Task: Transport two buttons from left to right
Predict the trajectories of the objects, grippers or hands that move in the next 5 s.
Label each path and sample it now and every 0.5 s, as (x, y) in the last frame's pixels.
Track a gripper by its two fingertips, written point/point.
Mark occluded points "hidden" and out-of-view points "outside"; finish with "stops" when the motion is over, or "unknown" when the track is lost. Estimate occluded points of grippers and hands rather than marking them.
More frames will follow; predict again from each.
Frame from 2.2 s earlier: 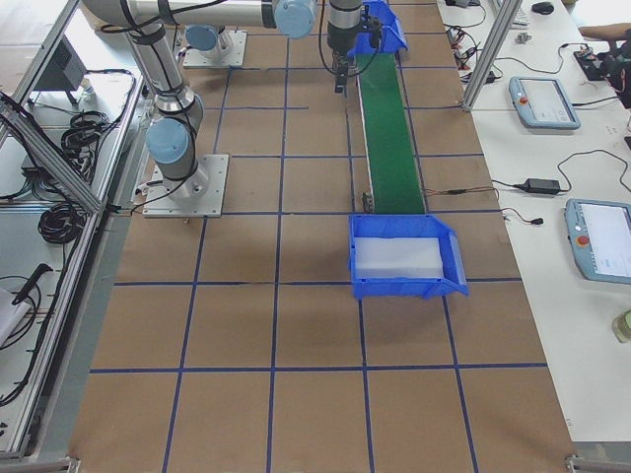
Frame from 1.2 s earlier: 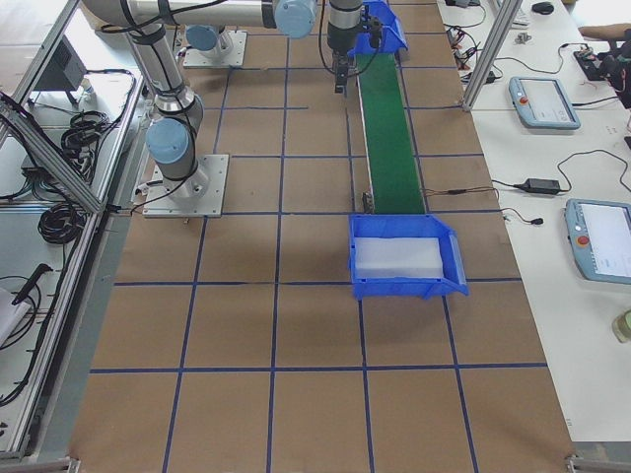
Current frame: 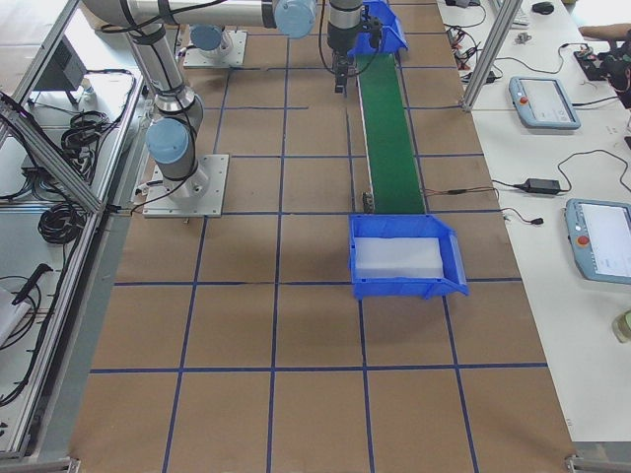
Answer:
robot's left gripper: outside outside outside/(363, 5) (360, 6)/(363, 14) (361, 12)/(364, 21) (360, 18)/(363, 26) (358, 23)/(360, 31) (357, 28)/(359, 36) (356, 31)/(358, 38) (357, 32)/(359, 36) (360, 16)/(361, 21)

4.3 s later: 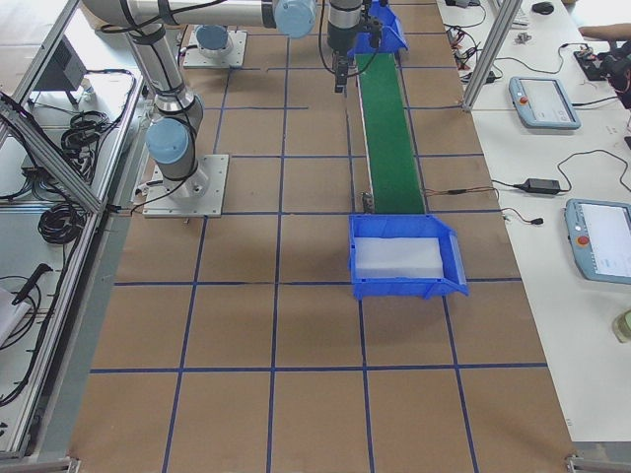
robot's left gripper: (356, 31)/(358, 38) (359, 27)/(361, 31) (357, 2)/(359, 6) outside (359, 7)/(361, 12) (370, 28)/(371, 33) (374, 41)/(375, 47) (378, 45)/(379, 51) (377, 44)/(379, 54) (380, 32)/(383, 45) (378, 9)/(380, 22)
robot's right gripper: (336, 71)/(338, 91) (336, 71)/(338, 91) (336, 71)/(338, 92) (336, 71)/(338, 92) (336, 71)/(338, 92) (335, 71)/(338, 92) (334, 73)/(336, 94) (339, 75)/(341, 96) (358, 86)/(361, 106) (371, 97)/(374, 117) (377, 102)/(381, 123)

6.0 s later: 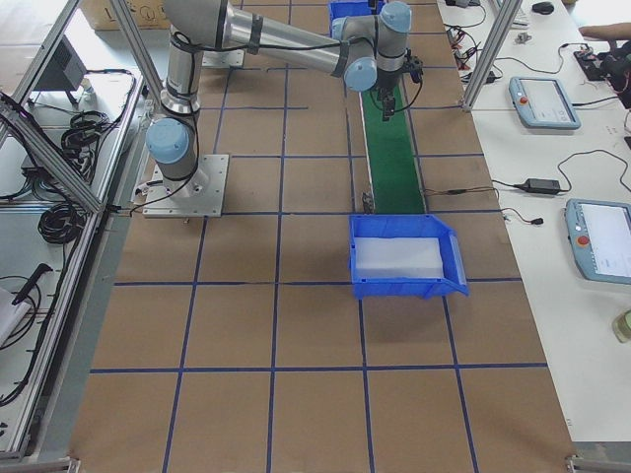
robot's left gripper: (380, 1)/(374, 13) (382, 5)/(371, 16) (380, 8)/(369, 18) (373, 19)/(363, 27) (373, 23)/(364, 30) (374, 24)/(365, 31) (374, 28)/(364, 35) (373, 29)/(364, 36) (374, 28)/(368, 32) (375, 14)/(370, 19) outside
robot's right gripper: (380, 100)/(385, 119) (387, 105)/(390, 125) (385, 106)/(389, 125) (383, 106)/(387, 125) (386, 107)/(388, 127) (389, 109)/(392, 128) stops

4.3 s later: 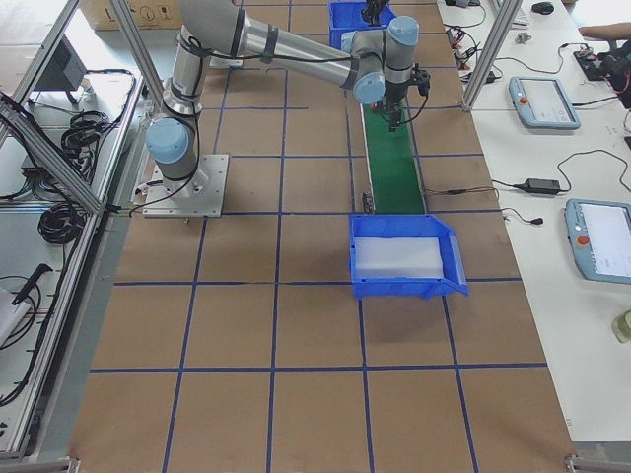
red push button: (381, 105) (381, 108) (381, 111) (382, 114) (382, 117) (383, 119) (383, 122) (383, 125) (384, 128) (384, 131) (385, 134)
robot's left gripper: (375, 22)/(370, 27) outside/(366, 5) outside (371, 2)/(370, 8) (372, 21)/(372, 27) (376, 35)/(377, 41) (376, 48)/(377, 54) (374, 52)/(376, 59) (376, 42)/(379, 55) (375, 26)/(376, 39) (367, 4)/(368, 16)
robot's right gripper: (389, 111)/(392, 130) (389, 111)/(392, 130) (389, 112)/(392, 131) (390, 113)/(393, 132) (390, 114)/(393, 132) (391, 114)/(394, 133) (393, 113)/(397, 132) (394, 116)/(397, 135) (399, 118)/(402, 136) (399, 120)/(402, 138) (394, 127)/(396, 137)

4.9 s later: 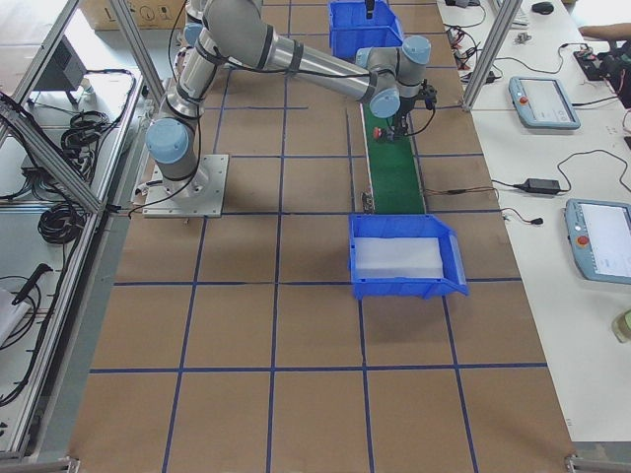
red push button: (385, 133) (391, 144) (398, 155) (401, 175) (401, 205) (401, 233) (407, 245) (413, 257) (412, 260) (406, 256) (405, 256)
yellow push button: hidden hidden (379, 77) (379, 78) (380, 81) (381, 83) (381, 85) (381, 88) (382, 90) (382, 93) hidden
robot's left gripper: (367, 6)/(369, 19) outside outside outside outside outside stops
robot's right gripper: (394, 127)/(397, 138) (398, 124)/(399, 132) (409, 138)/(411, 147) (415, 172)/(417, 183) (410, 206)/(412, 219) (416, 229)/(418, 241) (429, 243)/(432, 255) (433, 247)/(436, 259) (431, 241)/(436, 263) (435, 223)/(443, 251) (436, 170)/(449, 196)

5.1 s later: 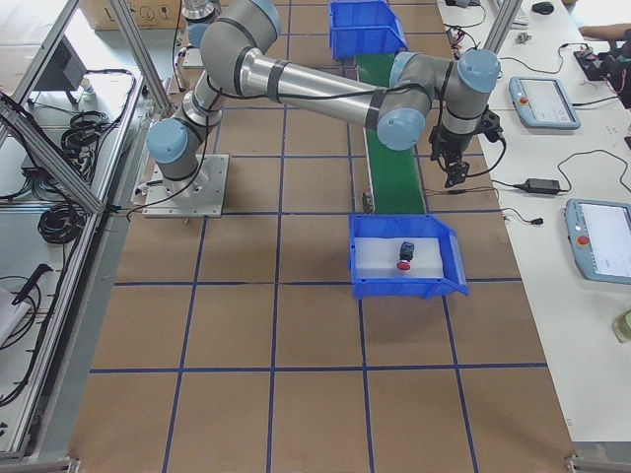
yellow push button: hidden hidden (384, 102) (385, 105) (385, 108) (385, 111) (385, 114) (386, 117) (386, 120) (387, 123) (387, 126)
robot's right gripper: (436, 162)/(449, 187) (430, 125)/(441, 148) (417, 119)/(424, 140) (398, 117)/(401, 137) (383, 116)/(385, 136) stops

